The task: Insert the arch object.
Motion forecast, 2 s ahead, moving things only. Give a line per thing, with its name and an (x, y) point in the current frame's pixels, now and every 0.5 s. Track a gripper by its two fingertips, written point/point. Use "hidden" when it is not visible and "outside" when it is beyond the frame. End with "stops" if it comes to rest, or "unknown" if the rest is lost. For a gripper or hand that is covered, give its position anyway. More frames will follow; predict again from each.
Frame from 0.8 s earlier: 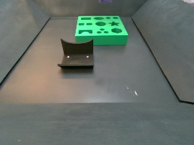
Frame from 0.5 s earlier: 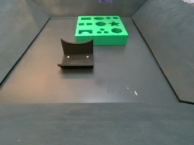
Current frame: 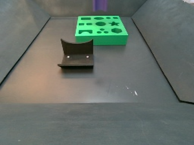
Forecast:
purple arch block: (100, 5) (93, 11) (87, 14) (83, 15) (83, 20)
robot gripper: outside outside (75, 4)/(93, 4) (74, 7)/(92, 7) (74, 15)/(91, 15)

